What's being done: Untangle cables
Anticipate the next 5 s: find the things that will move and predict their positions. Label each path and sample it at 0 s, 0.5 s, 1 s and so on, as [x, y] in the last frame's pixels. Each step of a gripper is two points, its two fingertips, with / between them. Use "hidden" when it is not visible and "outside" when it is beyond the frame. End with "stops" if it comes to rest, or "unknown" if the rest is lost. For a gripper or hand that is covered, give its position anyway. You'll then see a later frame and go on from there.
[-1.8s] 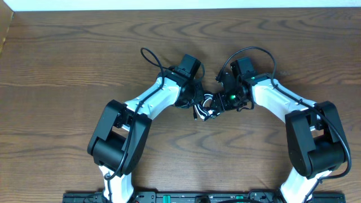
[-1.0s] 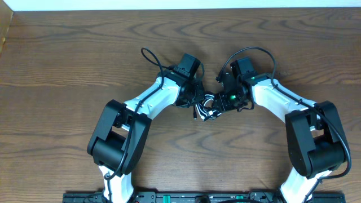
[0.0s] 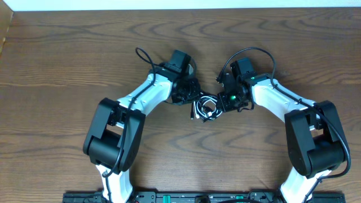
robot's left gripper: [199, 97]/[200, 97] [202, 97]/[203, 97] [197, 93]/[198, 93] [181, 101]/[185, 100] [185, 107]/[196, 103] [184, 107]/[190, 106] [175, 111]/[183, 111] [178, 103]/[188, 103] [184, 110]/[193, 111] [184, 113]/[193, 113] [183, 113]/[193, 113]

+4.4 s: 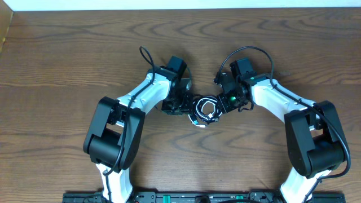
robot's left gripper: [184, 113]/[193, 113] [184, 113]/[193, 113] [179, 111]/[189, 110] [176, 109]/[187, 109] [177, 110]/[187, 109] [175, 109]/[186, 108] [174, 109]/[187, 108] [180, 103]/[193, 102] [180, 105]/[193, 106] [179, 114]/[192, 115] [180, 112]/[194, 113]

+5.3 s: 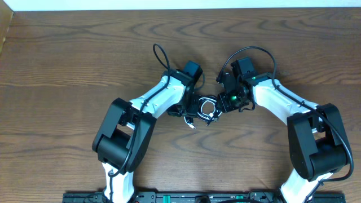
black cable: [205, 109] [205, 109] [205, 109] [204, 108] [200, 104] [197, 101] stops
white cable: [204, 109] [204, 110] [204, 110] [204, 109] [200, 105] [197, 102] stops
robot's left gripper: [181, 114]/[194, 115] [179, 116]/[192, 117] [178, 113]/[192, 115] [176, 110]/[189, 113] [173, 95]/[186, 99] [175, 85]/[188, 89] [172, 85]/[185, 88] [182, 92]/[195, 93] [183, 94]/[194, 95] [184, 87]/[195, 88] [184, 89]/[195, 90]

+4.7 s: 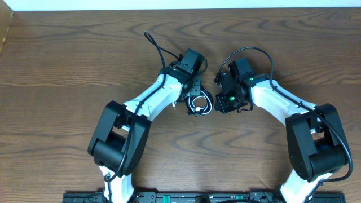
robot's left gripper: [184, 86]/[195, 87] [183, 91]/[194, 92] [186, 99]/[195, 100] [189, 111]/[199, 111] [184, 103]/[194, 102] [198, 92]/[209, 93] [199, 94]/[209, 95] [182, 99]/[193, 100] [177, 99]/[187, 98] stops
robot's right gripper: [215, 108]/[218, 107] [215, 107]/[218, 106] [214, 108]/[218, 106] [220, 108]/[226, 106] [223, 105]/[231, 103] [238, 99]/[249, 98] [228, 101]/[238, 100] [212, 103]/[222, 102] [203, 103]/[213, 98] [205, 101]/[214, 96] [204, 102]/[211, 97]

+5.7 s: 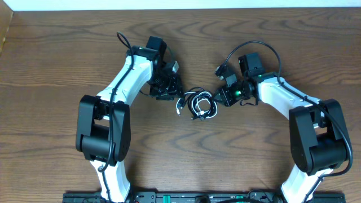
black cable: [200, 104] [200, 104] [200, 104] [200, 104] [200, 103] [199, 102] [198, 100] [198, 97] stops
white cable: [200, 104] [199, 104] [199, 104] [200, 104] [200, 104] [199, 102] [198, 100] [198, 98] stops
robot's left gripper: [175, 98]/[184, 97] [172, 111]/[184, 109] [166, 106]/[179, 104] [165, 106]/[180, 105] [170, 104]/[186, 104] [168, 101]/[183, 101] [168, 91]/[184, 93] [164, 85]/[179, 88] [165, 85]/[181, 89] [171, 82]/[184, 85] [183, 88]/[197, 91]
robot's right gripper: [212, 98]/[215, 97] [209, 107]/[218, 106] [210, 110]/[222, 109] [211, 112]/[224, 111] [212, 113]/[226, 110] [213, 113]/[231, 108] [214, 108]/[232, 101] [214, 106]/[234, 96] [209, 104]/[228, 94] [206, 102]/[225, 93] [214, 97]/[232, 92]

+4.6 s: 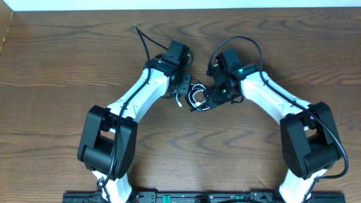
black cable: [195, 96] [196, 97] [198, 97] [200, 94] [203, 92] [211, 98] [215, 103] [215, 103] [215, 104] [215, 104] hidden
white cable: [196, 97] [197, 97] [200, 98] [201, 95] [204, 93] [212, 99] [215, 104] [215, 104] [215, 105] [215, 105] hidden
robot's left gripper: [174, 83]/[187, 86] [184, 88]/[198, 92] [188, 93]/[197, 95] [194, 93]/[195, 94] [197, 86]/[198, 86] [208, 94]/[214, 96] [205, 94]/[213, 95] [219, 100]/[228, 102] [221, 97]/[228, 98] [222, 99]/[226, 99] [225, 104]/[228, 104]
robot's right gripper: [206, 102]/[225, 94] [216, 96]/[234, 93] [216, 97]/[233, 94] [222, 95]/[237, 94] [223, 88]/[233, 89] [223, 89]/[233, 89] [235, 85]/[247, 87] [255, 81]/[267, 87] stops

